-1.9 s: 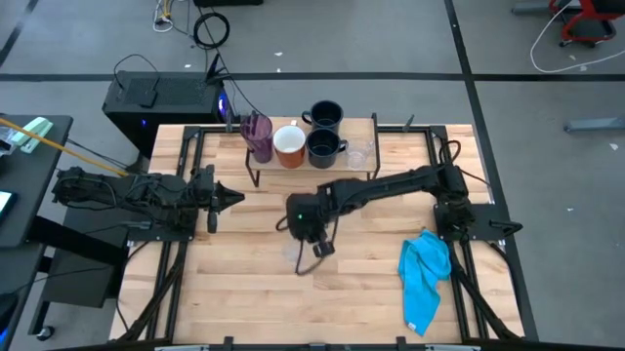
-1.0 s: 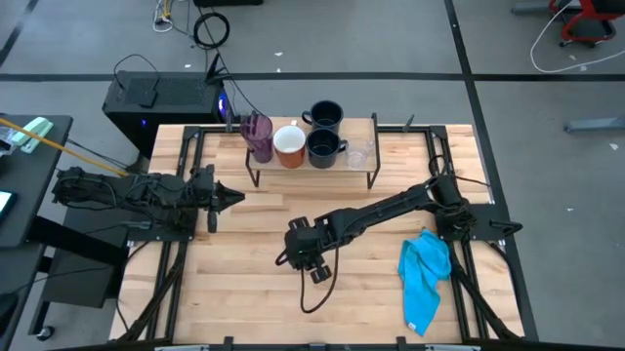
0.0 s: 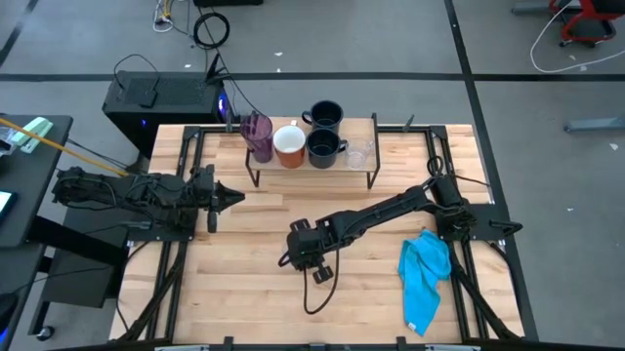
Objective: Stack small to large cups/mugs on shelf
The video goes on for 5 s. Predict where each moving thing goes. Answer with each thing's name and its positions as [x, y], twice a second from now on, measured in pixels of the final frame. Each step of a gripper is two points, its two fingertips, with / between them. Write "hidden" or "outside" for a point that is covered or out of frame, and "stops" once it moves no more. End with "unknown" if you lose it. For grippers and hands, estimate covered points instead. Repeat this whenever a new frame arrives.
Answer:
clear plastic cup: hidden hidden hidden [315, 190] [335, 150] [355, 123] [355, 126] stops
robot's right gripper: [301, 263]/[298, 257] [304, 259]/[304, 258] [311, 240]/[311, 240] [322, 201]/[322, 201] [340, 160]/[340, 160] [357, 132]/[357, 132] [359, 121]/[359, 121] [351, 130]/[351, 130] stops

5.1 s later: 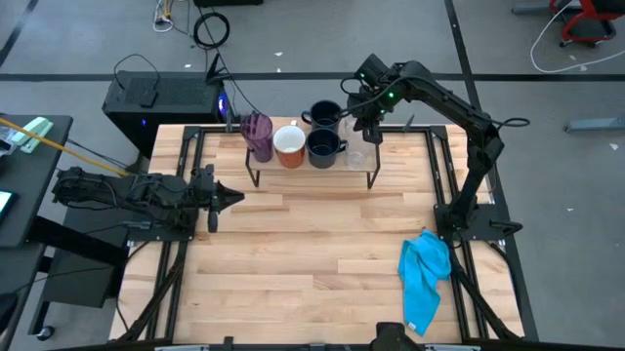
robot's left gripper: [244, 195]/[244, 197] [244, 195]/[244, 197] [244, 195]/[244, 197] [244, 195]/[244, 197] [244, 195]/[244, 197] [244, 195]/[244, 197] [244, 195]/[244, 197] [243, 186]/[243, 187] [250, 189]/[250, 190] [242, 183]/[242, 183] [237, 182]/[237, 183]
robot's right gripper: [354, 131]/[354, 131] [355, 133]/[355, 133] [355, 131]/[355, 131] [355, 134]/[355, 130] [355, 133]/[356, 127] [360, 127]/[361, 119] [368, 119]/[369, 112] [374, 145]/[375, 141] [391, 161]/[392, 158] [395, 174]/[395, 173] [394, 183]/[394, 183]

